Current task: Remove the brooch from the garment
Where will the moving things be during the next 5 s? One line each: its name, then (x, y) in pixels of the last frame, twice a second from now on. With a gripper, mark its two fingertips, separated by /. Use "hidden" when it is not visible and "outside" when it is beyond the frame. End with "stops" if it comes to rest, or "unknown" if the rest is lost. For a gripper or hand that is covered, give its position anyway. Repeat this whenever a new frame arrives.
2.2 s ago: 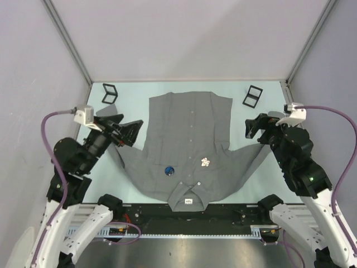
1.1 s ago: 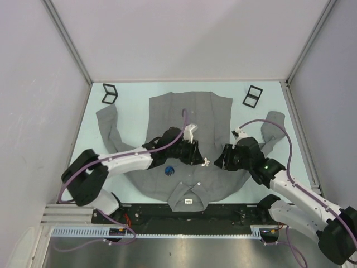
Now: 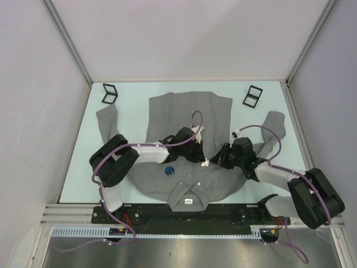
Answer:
robot's left gripper: (205, 160)/(205, 160) (204, 159)/(204, 159) (204, 159)/(204, 159) (199, 155)/(203, 156) (196, 159)/(203, 162) (197, 160)/(202, 163) (198, 161)/(204, 164) (203, 161)/(206, 162) (200, 162)/(208, 166) (206, 158)/(212, 162) (206, 160)/(208, 162)

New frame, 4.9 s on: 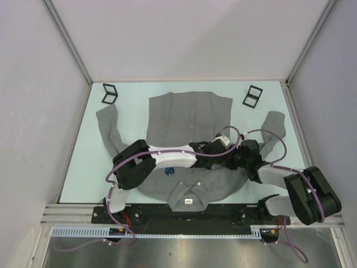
robot's left gripper: (205, 160)/(209, 162) (207, 160)/(208, 160) (207, 161)/(207, 161) (206, 161)/(206, 161) (205, 162)/(205, 162) (203, 162)/(203, 162) (204, 160)/(204, 160) (204, 160)/(204, 160) (201, 160)/(201, 160) (199, 153)/(199, 153) (192, 155)/(192, 155)
robot's right gripper: (215, 160)/(216, 160) (214, 160)/(215, 160) (214, 161)/(215, 161) (214, 161)/(215, 162) (214, 161)/(214, 162) (213, 161)/(214, 162) (207, 160)/(210, 162) (207, 159)/(209, 161) (207, 159)/(209, 161) (208, 158)/(211, 160) (199, 169)/(207, 169)

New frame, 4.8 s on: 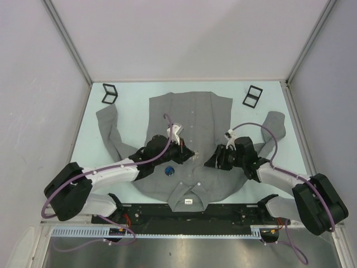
white floral brooch: (196, 155) (195, 156) (195, 156) (194, 155) (195, 156) hidden (200, 162) hidden hidden (196, 156) (198, 155)
robot's left gripper: (194, 153)/(194, 153) (192, 155)/(192, 155) (191, 154)/(191, 154) (191, 153)/(191, 153) (192, 154)/(192, 154) (194, 152)/(194, 152) (197, 158)/(197, 158) (192, 164)/(192, 164) (190, 163)/(190, 163) (193, 156)/(193, 156) (195, 153)/(195, 153)
robot's right gripper: (205, 164)/(211, 165) (190, 170)/(199, 168) (183, 167)/(190, 165) (183, 165)/(188, 164) (185, 163)/(190, 161) (189, 157)/(194, 154) (196, 148)/(202, 143) (194, 170)/(203, 169) (185, 169)/(193, 169) (184, 167)/(192, 167) (185, 163)/(193, 163)

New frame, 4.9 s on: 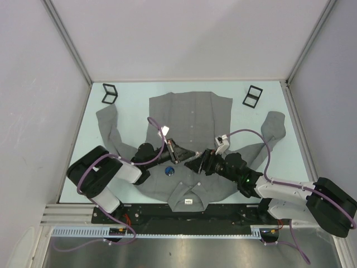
white floral brooch: (197, 155) (198, 156) (199, 156) (201, 165) (200, 162) (199, 155) stops
robot's left gripper: (195, 153)/(195, 153) (196, 151)/(196, 151) (196, 152)/(196, 152) (198, 159)/(198, 159) (199, 160)/(199, 160) (196, 151)/(196, 151) stops
robot's right gripper: (185, 164)/(193, 163) (186, 163)/(193, 163) (188, 160)/(194, 161) (192, 157)/(198, 156) (201, 152)/(207, 150) (203, 163)/(207, 160) (198, 160)/(200, 157) (197, 157)/(198, 155) stops

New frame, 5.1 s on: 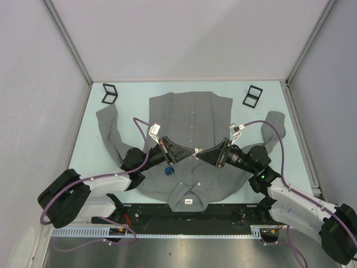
white floral brooch: (197, 153) (197, 153) (197, 154) (197, 155) (198, 156) (202, 148) hidden hidden hidden hidden hidden
robot's left gripper: (195, 151)/(195, 151) (194, 151)/(194, 151) (193, 151)/(193, 151) (194, 153)/(194, 153) (195, 154)/(195, 154) (193, 148)/(195, 151) (181, 111)/(193, 114) (173, 87)/(186, 86) (172, 96)/(184, 96) (177, 97)/(187, 98) (177, 99)/(187, 99)
robot's right gripper: (197, 154)/(197, 154) (197, 154)/(198, 154) (200, 156)/(203, 154) (202, 153)/(203, 152) (201, 152)/(201, 152) (201, 152)/(201, 152) (225, 118)/(225, 118) (242, 92)/(242, 92) (247, 95)/(247, 95) (252, 94)/(252, 94) (252, 93)/(252, 93)

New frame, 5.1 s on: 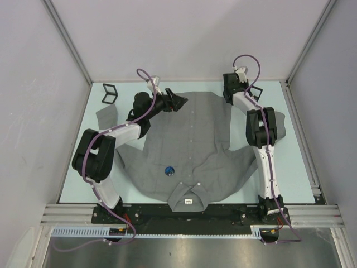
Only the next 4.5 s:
robot's left gripper: (177, 98)/(187, 99) (178, 98)/(187, 99) (178, 99)/(187, 99) (178, 99)/(187, 99) (178, 99)/(187, 100) (173, 120)/(182, 120) (164, 158)/(170, 158) (167, 166)/(167, 166) (163, 166)/(164, 165) (163, 167)/(164, 167)
robot's right gripper: (252, 95)/(252, 95) (253, 96)/(253, 96) (254, 97)/(254, 97) (251, 97)/(254, 97) (241, 95)/(246, 94) (215, 97)/(222, 98) (187, 167)/(192, 166) (177, 165)/(178, 165) (181, 162)/(184, 161) (185, 166)/(187, 165)

